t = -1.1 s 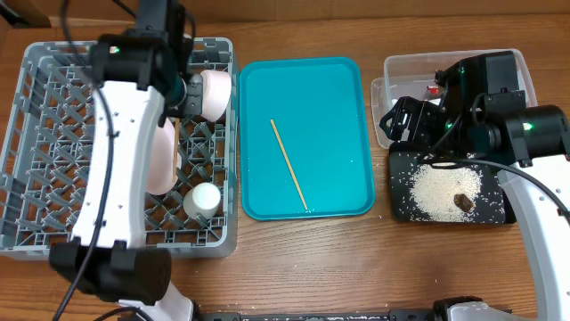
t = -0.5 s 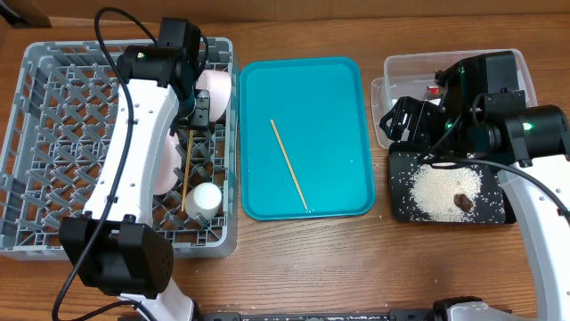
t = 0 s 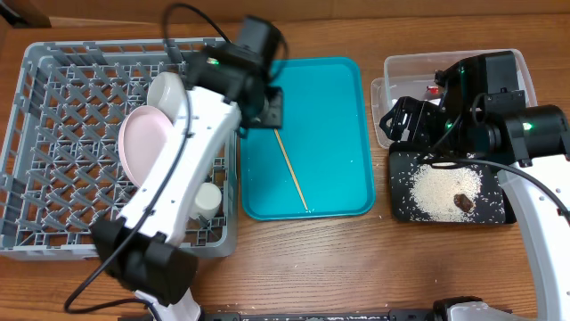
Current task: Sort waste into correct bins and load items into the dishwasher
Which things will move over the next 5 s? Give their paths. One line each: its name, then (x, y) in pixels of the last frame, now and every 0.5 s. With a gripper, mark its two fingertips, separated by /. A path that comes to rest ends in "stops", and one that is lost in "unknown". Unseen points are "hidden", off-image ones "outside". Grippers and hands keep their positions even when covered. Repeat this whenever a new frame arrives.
wooden chopstick: (289, 164) (289, 164) (288, 166) (286, 165) (238, 140) (173, 148) (175, 157) stops
robot's left gripper: (242, 114)/(268, 114) (269, 144)/(288, 139) (283, 156)/(284, 155) (283, 153)/(283, 153) (239, 121)/(240, 121) (165, 115)/(178, 116) (166, 109)/(184, 111) (101, 97)/(172, 94) (89, 112)/(164, 109) stops
robot's right gripper: (382, 124)/(423, 139) (382, 124)/(423, 139) (382, 124)/(423, 139) (382, 124)/(423, 139) (382, 124)/(423, 139) (382, 124)/(423, 139) (382, 124)/(423, 139) (382, 124)/(423, 139) (395, 110)/(440, 124) (434, 129)/(482, 132) (418, 179)/(460, 179)

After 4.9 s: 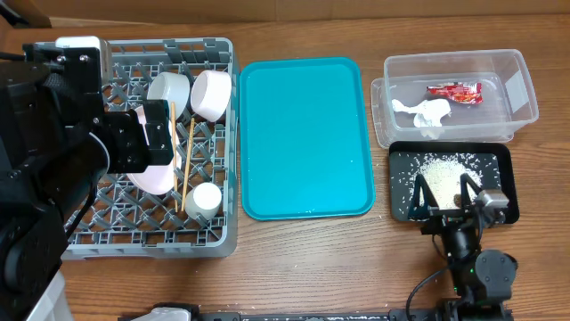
robot's left gripper: (92, 110)/(166, 107) (92, 110)/(166, 107) (92, 110)/(166, 107) (90, 99)/(165, 96) (118, 144)/(180, 141) (152, 183)/(202, 182) (158, 189)/(206, 189) stops

